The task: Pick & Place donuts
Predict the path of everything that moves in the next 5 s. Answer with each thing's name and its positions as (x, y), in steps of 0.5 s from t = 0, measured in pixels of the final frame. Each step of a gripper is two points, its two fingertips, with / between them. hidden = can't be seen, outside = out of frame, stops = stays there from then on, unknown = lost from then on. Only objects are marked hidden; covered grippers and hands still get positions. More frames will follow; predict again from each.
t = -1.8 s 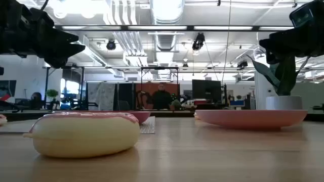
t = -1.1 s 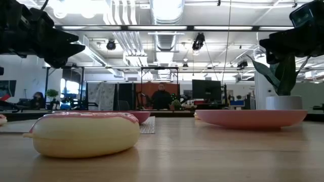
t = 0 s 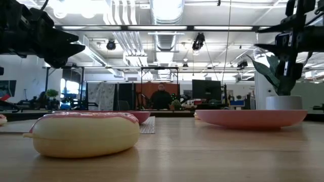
large chocolate-frosted donut: hidden hidden hidden hidden hidden (289, 89) (273, 111) (273, 114) stops
robot's left gripper: (83, 51)/(78, 44) (83, 51)/(78, 44) (83, 51)/(78, 44) (83, 50)/(78, 44) (83, 51)/(78, 44) (83, 52)/(78, 45) (83, 52)/(78, 45) (85, 51)/(84, 38) (97, 4)/outside (95, 48)/(93, 34) (107, 75)/(102, 60)
robot's right gripper: (255, 35)/(254, 44) outside outside outside outside (267, 99)/(267, 100) (263, 85)/(267, 93) (244, 65)/(252, 74) (246, 74)/(251, 81) (252, 70)/(253, 77) (254, 70)/(252, 76)

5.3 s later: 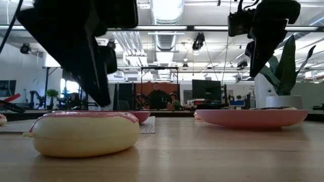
large pink-frosted donut: (86, 134) (87, 135) (90, 137) (186, 79) (228, 93) (228, 106) stops
snake plant in white pot: (283, 83) (283, 83) (283, 83) (283, 83) (283, 83) (283, 83) (283, 83) (283, 83) (282, 83) (278, 84) (270, 85)
robot's left gripper: (106, 102)/(97, 91) (110, 120)/(103, 119) (111, 134)/(107, 133) (186, 63)/(186, 63) (225, 83)/(225, 82) (219, 93)/(224, 92) (216, 92)/(221, 90) (209, 90)/(210, 92) (198, 99)/(200, 101) (176, 30)/(179, 23) (156, 29)/(161, 22)
robot's right gripper: (256, 71)/(253, 76) (256, 71)/(252, 77) (258, 72)/(254, 77) (253, 39)/(252, 48) (260, 37)/(261, 44) (259, 38)/(261, 46) (255, 40)/(259, 46) (257, 43)/(261, 48) (256, 43)/(261, 48) (220, 61)/(225, 65) (231, 48)/(236, 51)

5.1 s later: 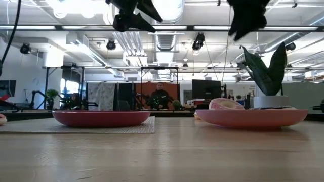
large pink-frosted donut: (227, 108) (227, 108) (227, 108) (227, 108) (227, 108) (227, 108) (227, 108) (227, 108) (231, 108) (233, 108) (234, 108)
large golden donut: (206, 115) (206, 115) (206, 115) (205, 115) (204, 112) (200, 100) (216, 99) (232, 98) (228, 102) (223, 105) (224, 105)
robot's left gripper: (156, 29)/(161, 21) (156, 28)/(162, 20) (156, 24)/(162, 15) (154, 27)/(160, 17) (154, 26)/(160, 17) (154, 26)/(160, 17) (137, 46)/(145, 40) (131, 56)/(141, 49) (125, 52)/(134, 44) (126, 51)/(134, 43) (127, 50)/(135, 41)
robot's right gripper: (229, 38)/(233, 42) (191, 64)/(195, 65) (196, 105)/(201, 105) (201, 114)/(205, 112) (203, 116)/(206, 115) (200, 100)/(200, 100) (236, 66)/(236, 66) (251, 93)/(250, 93) (243, 94)/(230, 95) (231, 81)/(225, 80) (236, 104)/(229, 103)

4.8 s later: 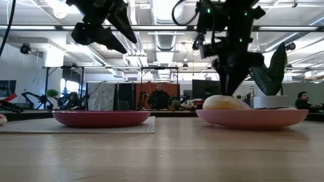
large pink-frosted donut: (233, 108) (234, 108) (234, 108) (235, 105) (239, 106) (241, 107) stops
large chocolate-frosted donut: (273, 114) (273, 114) (273, 114) (273, 114) (281, 114) (287, 114) stops
large golden donut: (223, 105) (224, 105) (224, 105) (224, 105) (227, 105) stops
light pink plate: (252, 119) (252, 119) (252, 119) (252, 119) (258, 119) (263, 119) stops
robot's left gripper: (127, 50)/(135, 42) (127, 49)/(136, 41) (127, 49)/(136, 41) (127, 49)/(136, 41) (127, 49)/(136, 41) (127, 49)/(136, 41) (119, 71)/(127, 68) (111, 95)/(116, 95) (104, 110)/(108, 113) (107, 115)/(110, 118) (112, 107)/(112, 107)
robot's right gripper: (228, 97)/(223, 95) (229, 102)/(223, 100) (225, 109)/(218, 106) (229, 107)/(227, 106) (238, 107)/(236, 107) (244, 99)/(238, 98) (235, 64)/(236, 69) (231, 65)/(235, 69) (231, 68)/(235, 72) (231, 68)/(236, 72) (228, 67)/(232, 72)

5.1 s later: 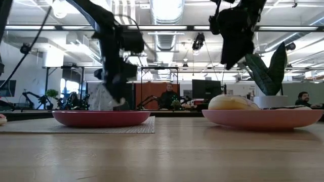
small cream donut: (117, 102) (136, 30) (142, 8) (141, 12) (140, 19) (147, 37) (140, 79) hidden hidden hidden hidden
robot's left gripper: (119, 101)/(119, 101) (138, 17)/(138, 17) (141, 3)/(141, 3) (140, 7)/(140, 7) (139, 10)/(139, 10) (148, 35)/(149, 26) (110, 41)/(114, 29) (89, 15)/outside (72, 20)/(69, 5) (18, 76)/(21, 73) (6, 84)/(11, 82)
robot's right gripper: (223, 65)/(227, 70) (177, 15)/(175, 26) (154, 5)/(153, 17) (145, 9)/(143, 21) (144, 13)/(143, 17) (153, 29)/(153, 30) (145, 79)/(146, 79) (124, 112)/(125, 113) (120, 95)/(131, 102) (150, 62)/(158, 68) (150, 56)/(159, 62)

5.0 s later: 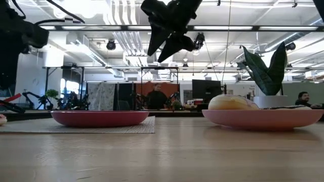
small pink-frosted donut: (1, 120) (1, 120) (0, 119) (0, 119) (12, 104) (105, 85) (114, 105) hidden hidden hidden hidden
robot's left gripper: (6, 84)/(11, 82) outside outside outside (9, 104)/(9, 104) (105, 85)/(105, 85) (115, 108)/(115, 108) (124, 105)/(126, 106) (99, 83)/(100, 82) outside outside
robot's right gripper: (150, 56)/(159, 62) (151, 57)/(159, 63) (152, 58)/(159, 63) (152, 58)/(159, 63) (153, 57)/(160, 63) (180, 41)/(185, 47) (198, 39)/(203, 45) (206, 52)/(210, 57) (200, 51)/(203, 55) (195, 51)/(198, 56) (192, 49)/(195, 56)

